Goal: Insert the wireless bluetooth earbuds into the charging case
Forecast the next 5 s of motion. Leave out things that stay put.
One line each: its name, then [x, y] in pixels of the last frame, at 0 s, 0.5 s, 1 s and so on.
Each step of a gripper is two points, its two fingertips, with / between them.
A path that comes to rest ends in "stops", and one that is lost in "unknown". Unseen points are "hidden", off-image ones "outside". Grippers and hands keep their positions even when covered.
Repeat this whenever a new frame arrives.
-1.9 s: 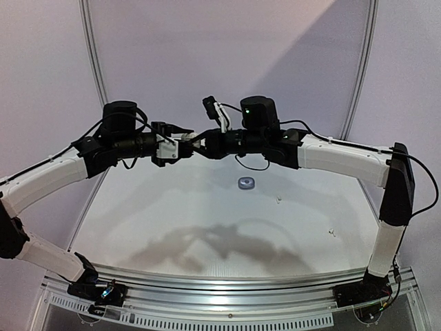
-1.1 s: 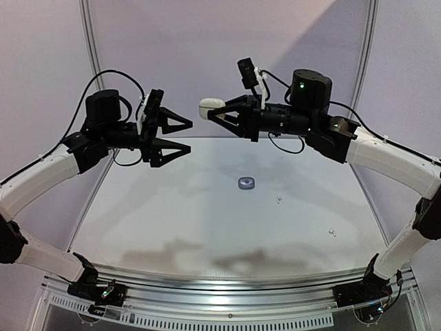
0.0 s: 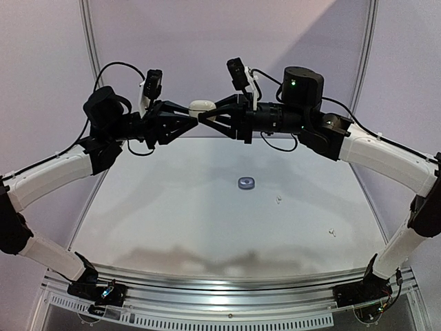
white charging case: [203, 111] [202, 110] [202, 113] [202, 117] [200, 118] [196, 121] [195, 116] [194, 115] [195, 118] [196, 122] [197, 126]
robot's left gripper: [199, 116]/[196, 122] [198, 115]/[196, 121] [198, 117]/[196, 123] [198, 121]/[197, 128] [196, 121]/[195, 129] [198, 122]/[196, 130] [198, 120]/[195, 130] [199, 119]/[196, 128] [199, 121]/[197, 128] [200, 126]/[198, 134] [200, 129]/[199, 137]
robot's right gripper: [200, 117]/[202, 113] [199, 117]/[201, 112] [197, 123]/[204, 109] [202, 128]/[209, 113] [204, 124]/[206, 119] [200, 126]/[201, 121] [198, 119]/[200, 114] [198, 122]/[199, 117] stops

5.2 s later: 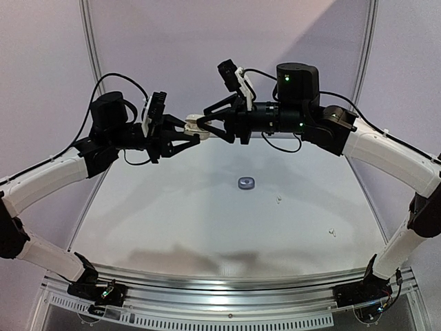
white charging case: [197, 128] [198, 131] [198, 136] [197, 140] [196, 139] stops
white earbud: [332, 232] [332, 232] [332, 232] [332, 232] [332, 232] [332, 232] [332, 232] [332, 232] [332, 233] [331, 233] [328, 222]
robot's left gripper: [200, 132]/[199, 140] [200, 136]/[198, 144] [201, 141]/[199, 148] [199, 146]/[197, 153] [198, 145]/[197, 152] stops
robot's right gripper: [199, 122]/[206, 112] [200, 118]/[207, 109] [198, 118]/[205, 108] [290, 128]/[304, 132] [323, 216]/[339, 213] [322, 226]/[334, 224] [324, 228]/[336, 226] [325, 231]/[334, 229] [328, 233]/[335, 232] [328, 233]/[334, 231] [328, 230]/[332, 229]

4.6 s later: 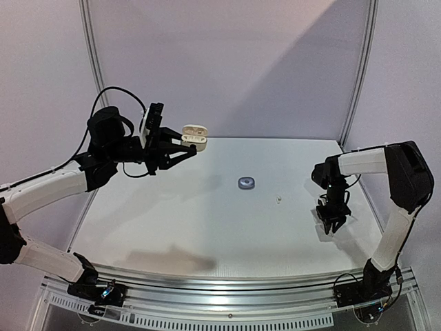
white charging case: [194, 139] [194, 137] [194, 136] [191, 134] [189, 130] [188, 130] [188, 129] [186, 128] [183, 131] [180, 134] [180, 134]
white earbud: [331, 233] [327, 218] [315, 198] [248, 136] [199, 109] [192, 124] [206, 195] [220, 249] [226, 250] stops
robot's left gripper: [196, 143]/[195, 151] [196, 143]/[195, 151] [195, 140]/[195, 147] [194, 142]/[196, 149] [191, 135]/[193, 141] [190, 134]/[193, 140] [190, 134]/[193, 140] [189, 134]/[192, 140] [183, 137]/[187, 142] [180, 139]/[184, 144] [180, 139]/[184, 144]
robot's right gripper: [328, 232]/[334, 231] [328, 229]/[332, 229] [316, 192]/[320, 191] [246, 119]/[249, 119] [194, 106]/[198, 105] [189, 116]/[193, 114] [193, 121]/[193, 120] [203, 123]/[203, 123] [232, 163]/[242, 161] [211, 220]/[230, 215] [217, 242]/[234, 236]

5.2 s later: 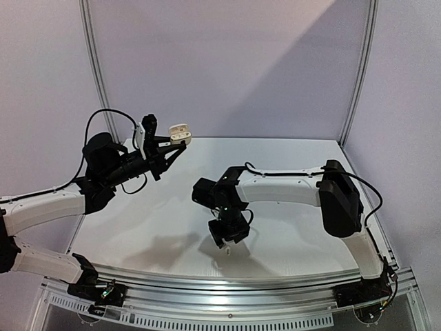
white earbud: [227, 250] [227, 250] [227, 250] [223, 220] [208, 146] [188, 110] [182, 125] [185, 131] stops
robot's right gripper: [220, 247]/[235, 242] [221, 251]/[232, 247] [225, 250]/[229, 248] [223, 238]/[227, 236] [216, 109]/[220, 107] [178, 114]/[182, 111] [180, 122]/[183, 119] [186, 128]/[189, 124] [187, 128]/[190, 124] [186, 130]/[189, 126] [184, 131]/[188, 126]

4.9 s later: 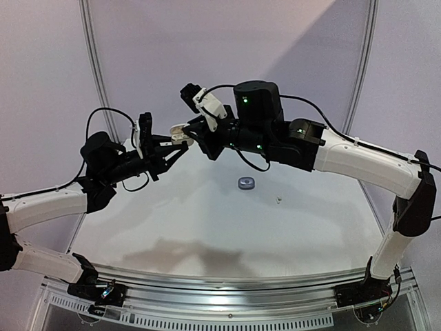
white earbud: [278, 200] [278, 200] [278, 200] [278, 200] [278, 200] [278, 200] [278, 200] [278, 200] [278, 200] [278, 199] [260, 158]
robot's right gripper: [184, 131]/[188, 127] [183, 133]/[189, 127] [180, 136]/[191, 123] [246, 67]/[263, 68] [272, 159]/[290, 163] [273, 191]/[286, 192] [274, 198]/[284, 199] [276, 199]/[284, 199] [276, 199]/[283, 199] [277, 198]/[281, 198] [269, 176]/[273, 177]

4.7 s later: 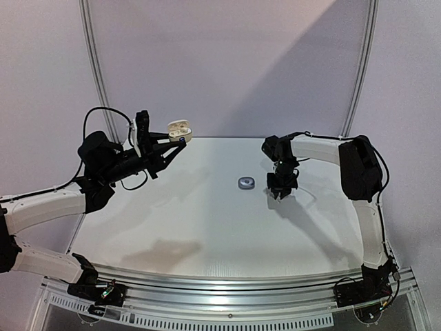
white charging case: [180, 131] [178, 128] [174, 121] [172, 118] stops
white earbud: [185, 131] [183, 127] [179, 120] hidden hidden hidden hidden hidden hidden hidden hidden
white earbud: [278, 199] [243, 121] [188, 96] [166, 107] [164, 114] [164, 116] [164, 118] [165, 118] [165, 120] [165, 120] hidden
robot's left gripper: [181, 137]/[184, 142] [180, 134]/[183, 139] [177, 126]/[181, 131] [174, 122]/[179, 127] stops
robot's right gripper: [277, 197]/[280, 197] [249, 122]/[253, 123] [184, 77]/[188, 76] [164, 103]/[168, 101] [162, 109]/[166, 107] [162, 111]/[167, 108] [162, 112]/[167, 110] [162, 114]/[166, 112] [162, 116]/[167, 114] stops

